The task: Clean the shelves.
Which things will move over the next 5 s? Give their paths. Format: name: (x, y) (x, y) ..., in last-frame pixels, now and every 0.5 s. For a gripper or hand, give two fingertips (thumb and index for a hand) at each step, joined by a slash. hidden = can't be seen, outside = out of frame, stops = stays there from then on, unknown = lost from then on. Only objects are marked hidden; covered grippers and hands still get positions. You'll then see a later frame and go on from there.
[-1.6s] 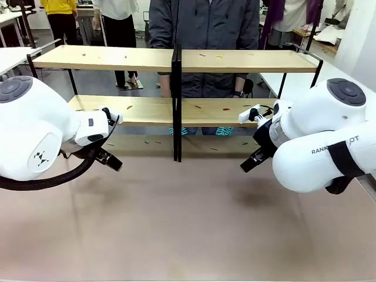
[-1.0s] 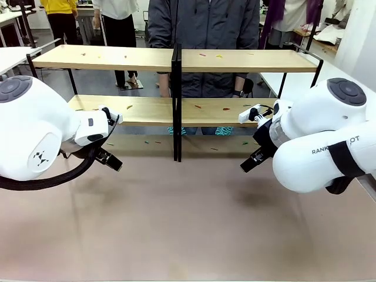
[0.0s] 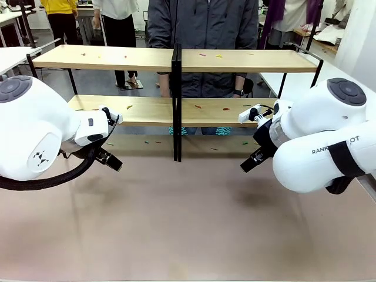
teal microfiber duster: (224, 128) (222, 125) (220, 122) (205, 82) (187, 33) (215, 6) (217, 2) (222, 3) (235, 4) (242, 8) (244, 11)
hand on the right: (230, 109)/(233, 114) (229, 104)/(232, 109) (229, 100)/(231, 105) (221, 69)/(220, 76) (212, 32)/(207, 41) (213, 0)/(208, 2) (225, 0)/(221, 0) (223, 1)/(218, 3) (228, 6)/(223, 10) (234, 13)/(229, 18) (238, 17)/(234, 21)
robot's left gripper: (117, 168)/(97, 155) (117, 145)/(95, 131) (82, 58)/(49, 35) (67, 52)/(30, 29) (76, 46)/(40, 41) (91, 55)/(56, 53) (91, 60)/(56, 57) stops
robot's right gripper: (262, 153)/(242, 167) (266, 131)/(245, 146) (314, 51)/(283, 71) (341, 35)/(305, 54) (347, 35)/(309, 48) (345, 36)/(307, 48) (344, 36)/(307, 48) (344, 36)/(307, 48) (322, 48)/(289, 53) (314, 54)/(283, 51) (335, 53)/(302, 45)

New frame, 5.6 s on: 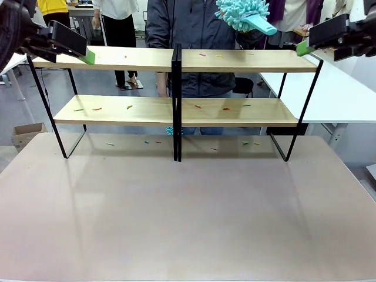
teal microfiber duster: (245, 14) (245, 14) (245, 14) (245, 15) (245, 14) (246, 11) (246, 9) (246, 9) (246, 8) (263, 8) (306, 8)
hand on the left: (167, 101)/(164, 107) (167, 101)/(164, 107) (167, 101)/(164, 107) (167, 101)/(164, 107) (167, 101)/(164, 107) (167, 101)/(164, 107) (167, 101)/(164, 107) (167, 101)/(164, 107) (167, 101)/(164, 107) (170, 101)/(166, 107) (175, 103)/(172, 108)
hand on the right: (240, 19)/(236, 22) (240, 19)/(236, 22) (240, 19)/(236, 22) (240, 19)/(236, 22) (240, 19)/(236, 22) (241, 18)/(236, 21) (241, 17)/(236, 20) (241, 16)/(236, 20) (241, 16)/(236, 20) (241, 33)/(237, 37) (240, 74)/(240, 79)
robot's right gripper: (332, 56)/(299, 49) (316, 60)/(282, 55) (315, 59)/(281, 54) (316, 62)/(284, 55) (333, 48)/(324, 17) (289, 22)/outside (255, 31)/outside (258, 28)/(256, 1) (256, 22)/(255, 12) (253, 22)/(252, 17) (260, 23)/(260, 18)

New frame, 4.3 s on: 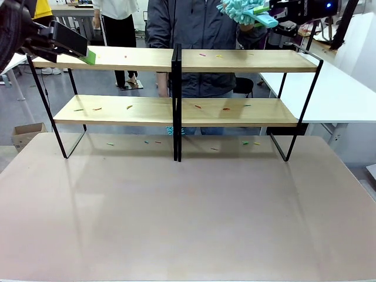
teal microfiber duster: (246, 8) (289, 8) (332, 8) hidden hidden hidden (370, 12) (339, 123) (312, 180) (282, 186) (267, 182)
teal microfiber duster: (175, 128) (180, 128) (185, 128) (188, 129) (190, 129) (199, 118) (210, 104) (214, 97) (187, 89) (162, 94) (153, 115)
hand on the left: (167, 101)/(164, 107) (173, 102)/(170, 108) (179, 103)/(175, 109) (176, 114)/(172, 119) (171, 127)/(166, 132) (182, 116)/(177, 121) (198, 99)/(193, 103) (194, 90)/(190, 95) (178, 72)/(173, 77) (161, 69)/(155, 73) (155, 89)/(148, 92)
hand on the right: (241, 16)/(236, 20) (240, 58)/(239, 62) (239, 99)/(242, 104) (233, 116)/(237, 122) (226, 128)/(230, 133) (223, 115)/(226, 122) (221, 97)/(222, 104) (220, 93)/(219, 100) (222, 100)/(224, 106) (230, 105)/(231, 111) (225, 103)/(226, 109)
robot's right gripper: (254, 24)/(253, 12) (254, 22)/(254, 17) (321, 19)/(321, 14) outside outside outside outside outside outside (333, 210)/(330, 212) (281, 203)/(278, 204)

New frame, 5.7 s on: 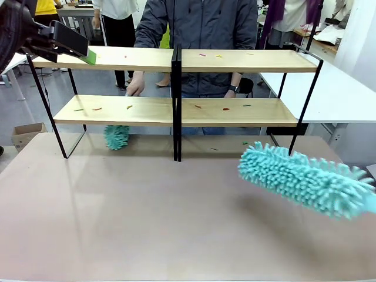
teal microfiber duster: (321, 185) (283, 185) (244, 186) (236, 181) (237, 170) (249, 157) (259, 156) (268, 154) (278, 153) (267, 155) (277, 166)
teal microfiber duster: (121, 121) (89, 124) (77, 122) (95, 116) (131, 114) (173, 125) hidden hidden hidden hidden (178, 122)
hand on the left: (136, 95)/(127, 97) (120, 96)/(110, 97) (118, 96)/(108, 97) (132, 97)/(122, 97) (154, 98)/(146, 99) (178, 103)/(175, 109) (175, 112)/(171, 117) (173, 121)/(168, 126) (170, 130)/(165, 135) (172, 115)/(167, 120) (174, 102)/(169, 107)
hand on the right: (223, 102)/(224, 108) (223, 102)/(224, 107) (223, 101)/(225, 107) (225, 102)/(227, 107) (229, 103)/(230, 108) (238, 105)/(240, 110) (238, 113)/(240, 119) (237, 121)/(240, 127) (237, 130)/(240, 135) (236, 117)/(240, 123) (239, 109)/(242, 115)
robot's right gripper: outside (350, 205)/(348, 205) (272, 210)/(269, 211) (271, 202)/(268, 203) (263, 190)/(260, 190) (271, 179)/(268, 179) (277, 183)/(274, 182) (288, 175)/(285, 173) (284, 173)/(281, 171) (276, 169)/(272, 168) (309, 192)/(306, 191)

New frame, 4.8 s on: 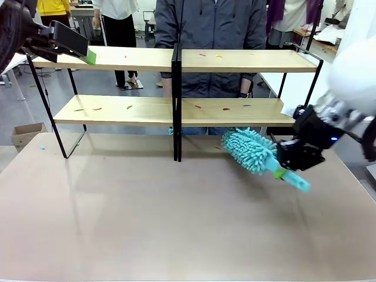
teal microfiber duster: (260, 156) (303, 182) (320, 152) (319, 155) (287, 162) (254, 164) (250, 162) (242, 160) (238, 162) (253, 159) (284, 157)
teal microfiber duster: (174, 123) (183, 120) (159, 72) (146, 82) (106, 86) (72, 91) (94, 84) (146, 94) (166, 121) (168, 126) (168, 125)
red paper scrap: (97, 109) (97, 109) (97, 109) (97, 109) hidden hidden (71, 157) stops
hand on the left: (173, 106)/(168, 112) (176, 95)/(172, 100) (149, 43)/(143, 47) (152, 56)/(145, 59) (134, 56)/(125, 55) (121, 55)/(112, 54) (138, 70)/(130, 72) (160, 91)/(155, 97) (168, 110)/(164, 114) (167, 125)/(163, 131) (166, 126)/(162, 131)
hand on the right: (236, 110)/(239, 116) (244, 109)/(246, 114) (234, 105)/(236, 111) (237, 105)/(239, 111) (237, 105)/(239, 111) (237, 105)/(239, 111) (236, 105)/(238, 111) (232, 105)/(234, 111) (227, 109)/(230, 115) (230, 124)/(234, 130) (230, 127)/(234, 133)
robot's right gripper: (282, 178)/(279, 177) (374, 213)/(373, 213) outside outside outside (299, 188)/(297, 188) (291, 183)/(289, 183) (273, 185)/(271, 185) (263, 181)/(261, 180) (276, 178)/(273, 177) (305, 182)/(302, 181)

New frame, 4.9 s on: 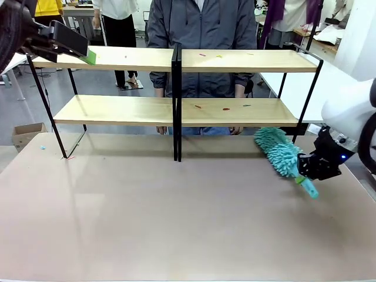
teal microfiber duster: (284, 158) (285, 154) (285, 152) (269, 154) (309, 115) (348, 77) (369, 53) (357, 91) (329, 145) (323, 162) hidden
teal microfiber duster: (168, 125) (169, 126) (183, 123) (199, 89) (199, 87) (199, 85) (218, 85) (247, 89) (266, 93) (274, 93) (251, 85)
hand on the left: (166, 129)/(162, 134) (166, 115)/(162, 120) (177, 103)/(173, 109) (190, 79)/(184, 85) (198, 70)/(192, 75) (205, 61)/(199, 65) (219, 61)/(212, 67) (238, 68)/(232, 76) (253, 74)/(248, 81) (255, 76)/(250, 83) (230, 77)/(226, 83)
hand on the right: (230, 129)/(233, 135) (233, 120)/(236, 127) (234, 108)/(237, 114) (247, 108)/(250, 114) stops
robot's right gripper: (303, 183)/(299, 181) (298, 176)/(295, 175) (298, 171)/(294, 170) (289, 174)/(286, 174) (348, 208)/(347, 208) outside outside outside outside outside outside

